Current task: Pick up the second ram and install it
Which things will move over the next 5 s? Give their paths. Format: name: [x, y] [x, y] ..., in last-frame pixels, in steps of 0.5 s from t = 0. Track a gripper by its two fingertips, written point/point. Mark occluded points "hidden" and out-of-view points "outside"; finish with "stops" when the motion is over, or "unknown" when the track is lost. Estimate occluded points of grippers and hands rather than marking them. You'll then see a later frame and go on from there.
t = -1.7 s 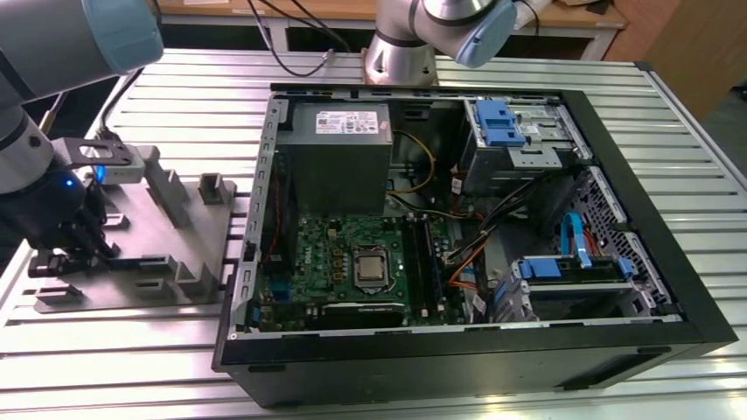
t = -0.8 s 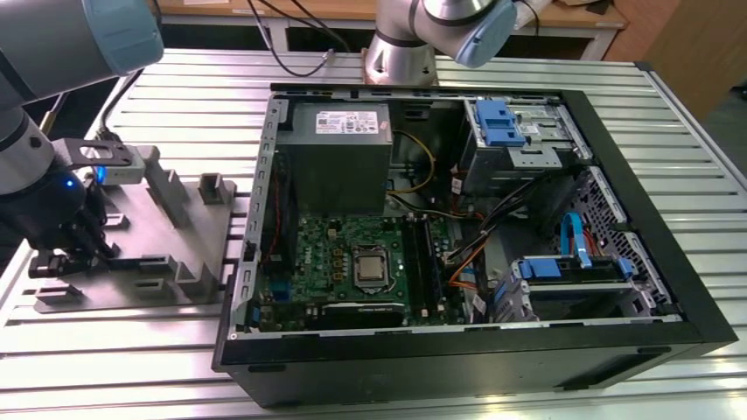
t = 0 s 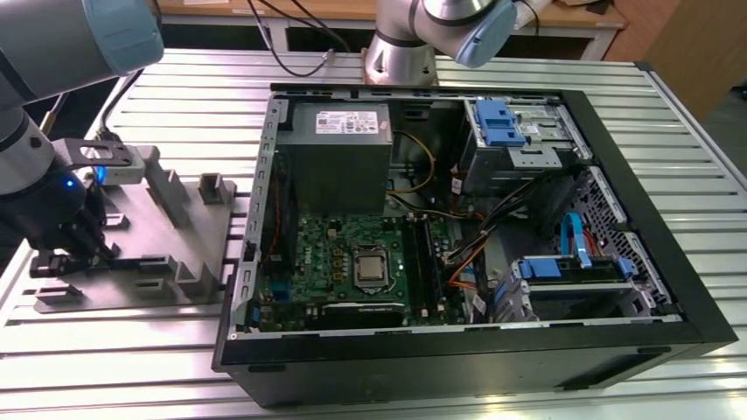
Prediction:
RAM stick: [106, 266] [106, 266] [106, 266] [106, 266] [106, 266] [106, 266] [106, 266] [103, 263] [98, 259] [94, 253] [90, 246]
gripper: [111, 263]/[108, 271] [110, 266]/[109, 268] [110, 266]/[109, 268] [110, 267]/[109, 268] [110, 267]/[110, 268] [110, 267]/[110, 268] [110, 267]/[110, 268] [108, 265]/[108, 266] [103, 260]/[103, 262] [98, 255]/[97, 256] [92, 249]/[91, 250]

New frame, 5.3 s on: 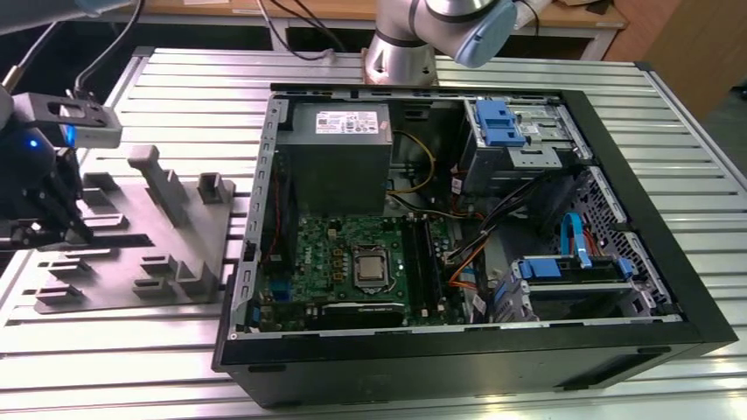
RAM stick: [88, 243] [80, 235] [73, 227] [65, 219] [56, 208] [48, 196] [39, 184] [30, 173] [16, 156] [11, 139] [6, 123]
gripper: [87, 245]/[87, 246] [79, 237]/[79, 238] [72, 230]/[72, 231] [65, 222]/[64, 223] [48, 206]/[48, 207] [40, 198]/[40, 199] [30, 187]/[30, 189] [19, 176]/[18, 177] [5, 162]/[5, 163] outside outside

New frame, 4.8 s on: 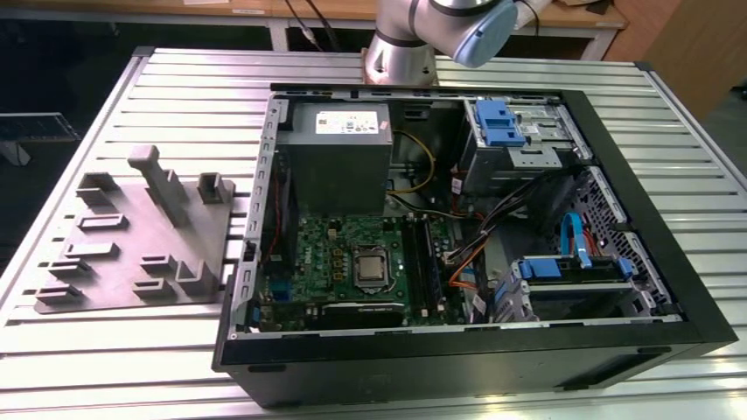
RAM stick: [7, 128] [5, 116] [4, 103] [2, 91] [3, 91] [4, 91] [7, 91] [14, 91] [38, 92] [58, 92] [91, 92]
gripper: outside outside outside outside outside outside outside [1, 95]/[0, 96] [32, 95]/[31, 96] [62, 95]/[61, 96] [88, 95]/[88, 96]

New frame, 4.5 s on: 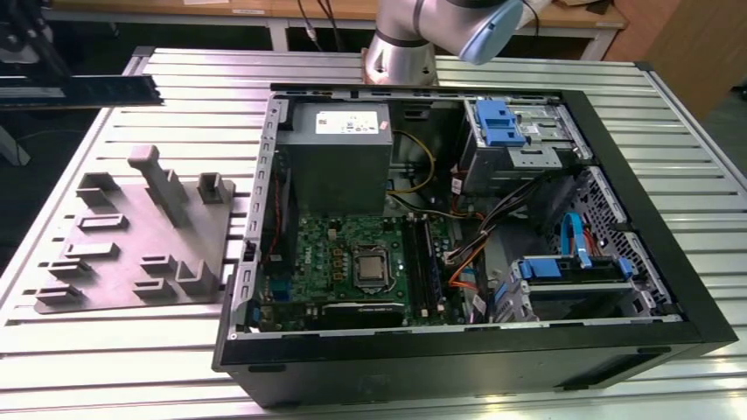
RAM stick: [58, 92] [91, 92] [119, 92] [144, 92] [164, 92] [184, 93] [204, 93] [223, 94] [242, 94] [262, 95] [282, 96]
gripper: [62, 95]/[61, 96] [88, 95]/[88, 96] [112, 95]/[112, 96] [135, 95]/[135, 97] [156, 96]/[156, 97] [175, 95]/[175, 97] [196, 96]/[196, 97] [217, 96]/[216, 97] [238, 96]/[238, 97] [258, 97]/[258, 98] [278, 97]/[278, 98]

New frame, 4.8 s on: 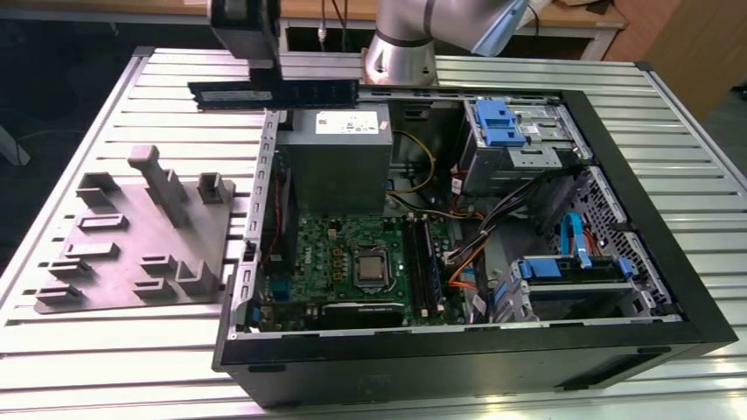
RAM stick: [274, 96] [292, 96] [310, 97] [331, 97] [348, 98] [364, 98] [378, 99] [378, 102] [378, 109] [378, 117] [378, 125]
gripper: [271, 97]/[271, 98] [289, 97]/[289, 99] [307, 98]/[307, 99] [325, 98]/[325, 100] [342, 99]/[342, 100] [359, 100]/[359, 101] [372, 100]/[372, 101] [372, 101]/[372, 102] [372, 110]/[372, 111] [372, 118]/[372, 119] [372, 126]/[372, 127]

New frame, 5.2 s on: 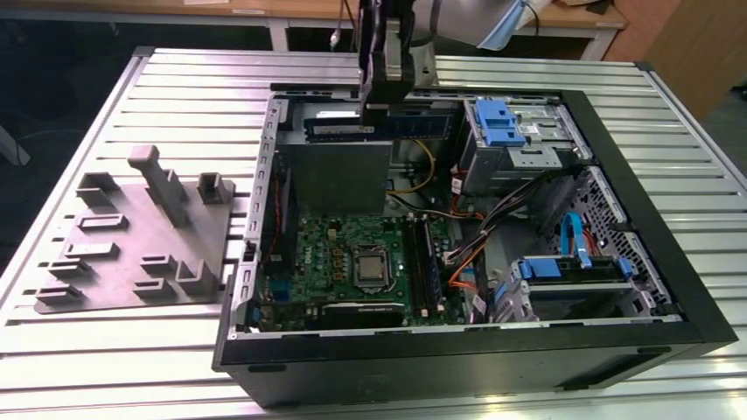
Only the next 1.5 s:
RAM stick: [378, 128] [378, 136] [378, 143] [378, 150]
gripper: [372, 129]/[372, 130] [372, 137]/[372, 138] [372, 144]/[372, 145] [373, 151]/[373, 152]

